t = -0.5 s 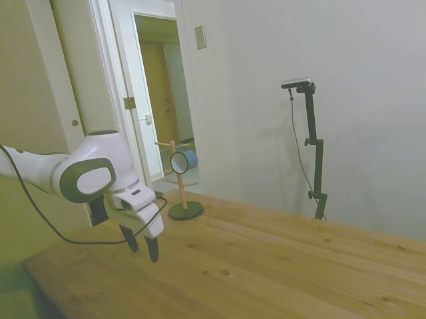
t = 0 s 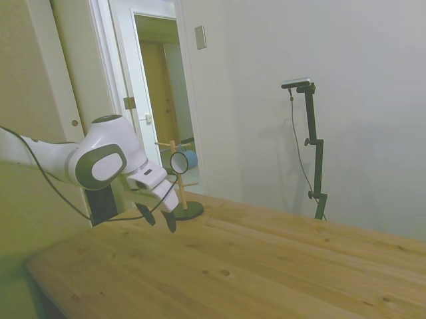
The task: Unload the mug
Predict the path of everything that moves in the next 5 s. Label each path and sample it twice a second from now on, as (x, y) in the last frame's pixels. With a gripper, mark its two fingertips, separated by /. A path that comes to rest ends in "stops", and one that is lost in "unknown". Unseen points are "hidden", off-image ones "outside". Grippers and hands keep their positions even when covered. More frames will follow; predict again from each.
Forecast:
gripper: (173, 230)/(154, 223) (191, 189)/(173, 185) (195, 171)/(178, 168) (197, 167)/(180, 164) (200, 166)/(183, 163) (202, 165)/(185, 162) (199, 164)/(186, 161) (194, 162)/(188, 161) (190, 162)/(190, 162) (186, 159)/(186, 159) (189, 155)/(188, 155)

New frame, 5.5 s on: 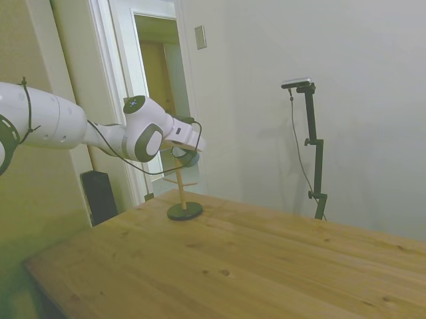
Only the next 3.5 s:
blue enamel mug: (186, 154) (210, 162) (217, 192) (212, 224) (219, 238) (222, 243) stops
gripper: (197, 153)/(197, 153) (219, 156)/(219, 156) (226, 199)/(226, 199) (222, 228)/(222, 228) (230, 241)/(230, 241) (232, 245)/(232, 245) (232, 247)/(231, 246) (231, 231)/(224, 227)

